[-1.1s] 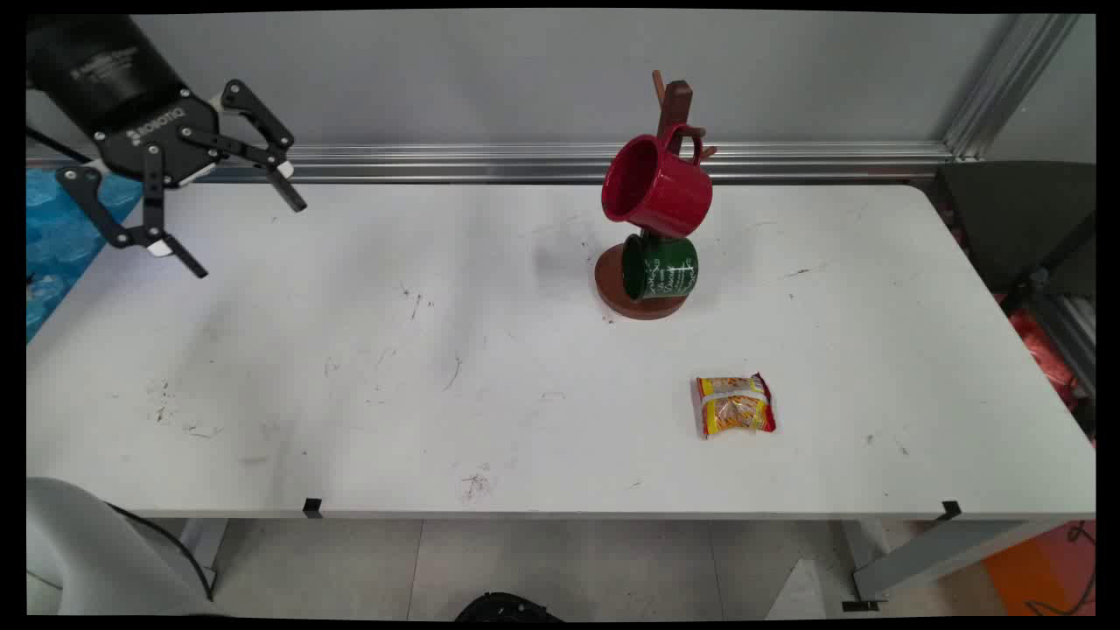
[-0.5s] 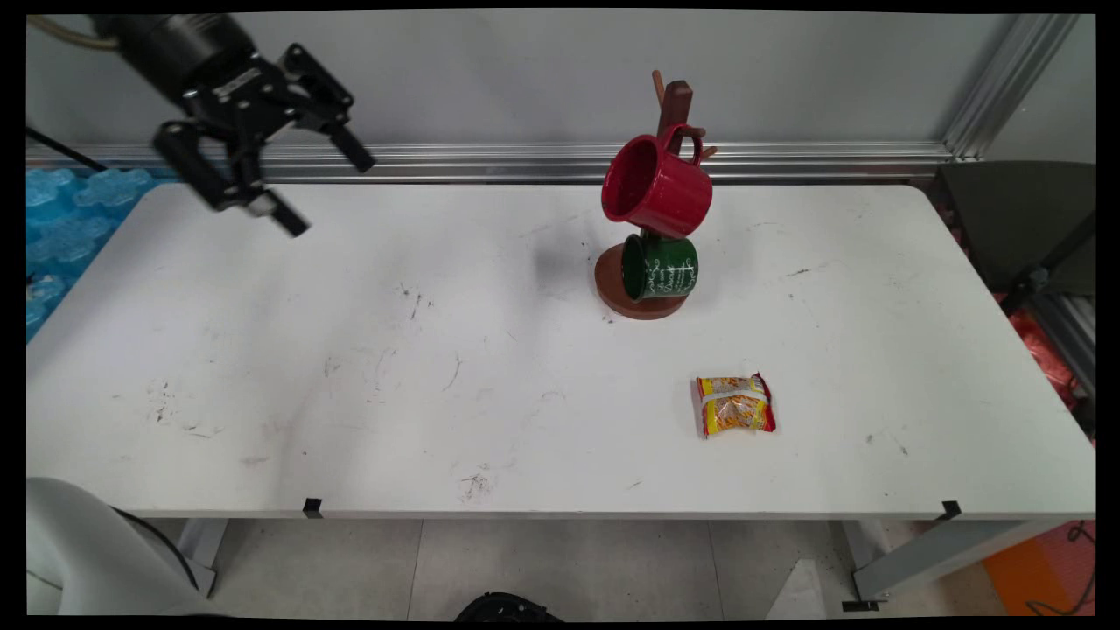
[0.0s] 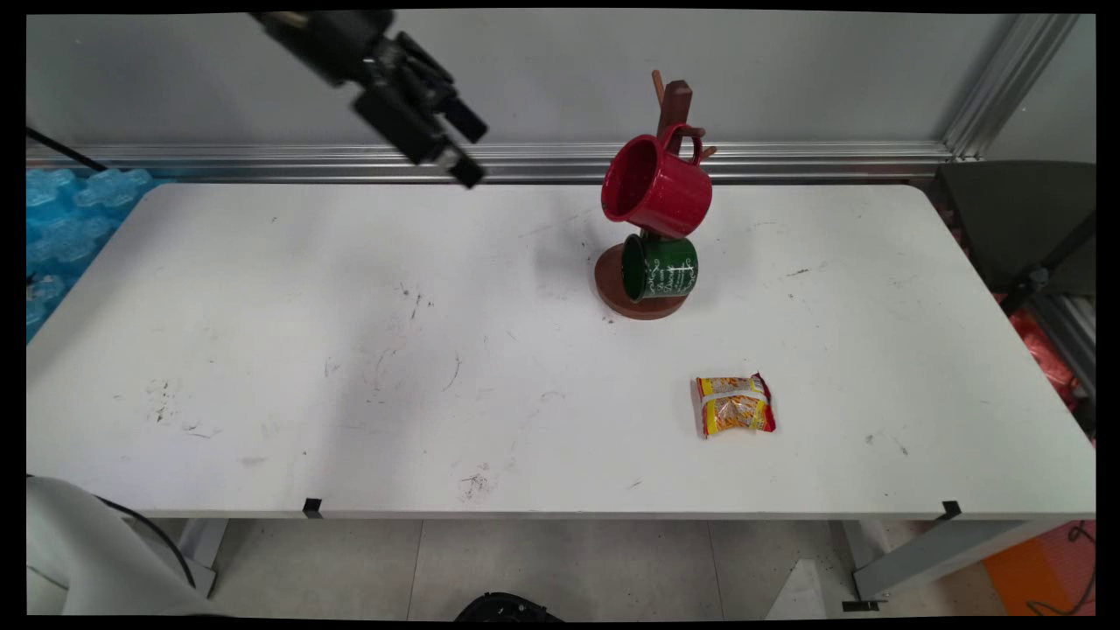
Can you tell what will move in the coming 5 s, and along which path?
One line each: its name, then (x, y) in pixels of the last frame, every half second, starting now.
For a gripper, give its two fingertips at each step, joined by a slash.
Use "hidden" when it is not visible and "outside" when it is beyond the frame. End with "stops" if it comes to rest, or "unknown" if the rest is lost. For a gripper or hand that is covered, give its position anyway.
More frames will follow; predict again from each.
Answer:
red mug: (660, 184) (660, 184) (660, 184) (660, 184) (660, 184) (662, 179) (663, 175) (636, 173) (608, 170) (567, 168) (480, 173)
robot gripper: (476, 180)/(481, 135) (576, 187)/(568, 172) (651, 203)/(632, 189) (694, 210)/(672, 194) (703, 210)/(677, 193) (696, 202)/(676, 191) (688, 194)/(675, 189) (659, 195)/(648, 188) (630, 195)/(621, 186) (586, 197)/(579, 185) (491, 203)/(492, 188)

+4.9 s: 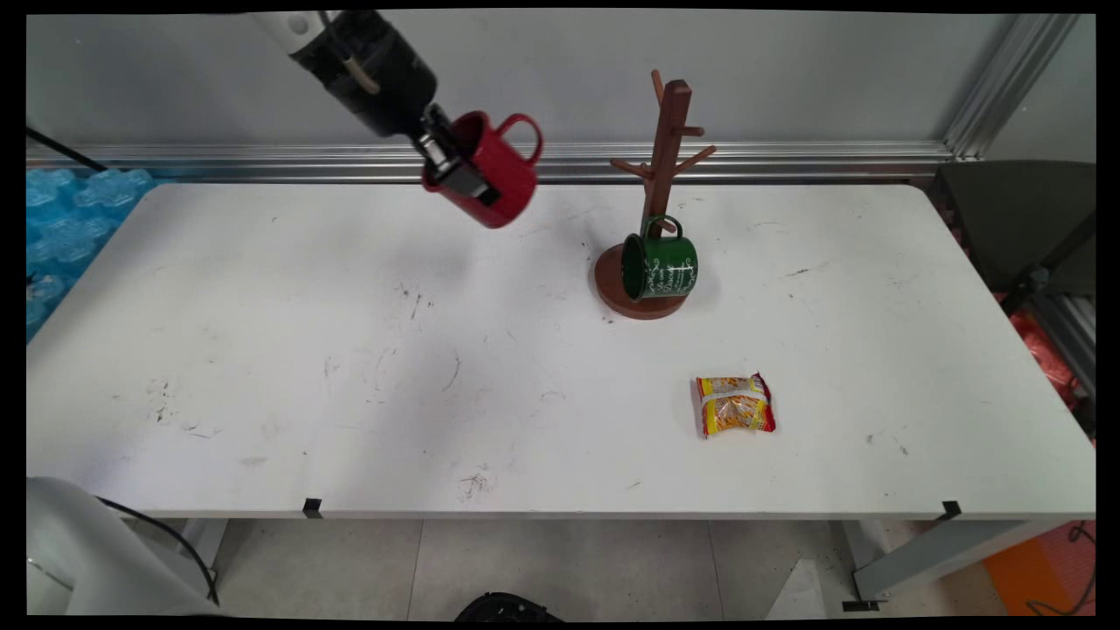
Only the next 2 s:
red mug: (483, 170) (460, 192) (444, 215) (437, 241) (430, 266)
robot gripper: (495, 200)/(495, 185) (464, 222)/(467, 204) (439, 247)/(445, 226) (425, 275)/(433, 251) (411, 302)/(421, 277)

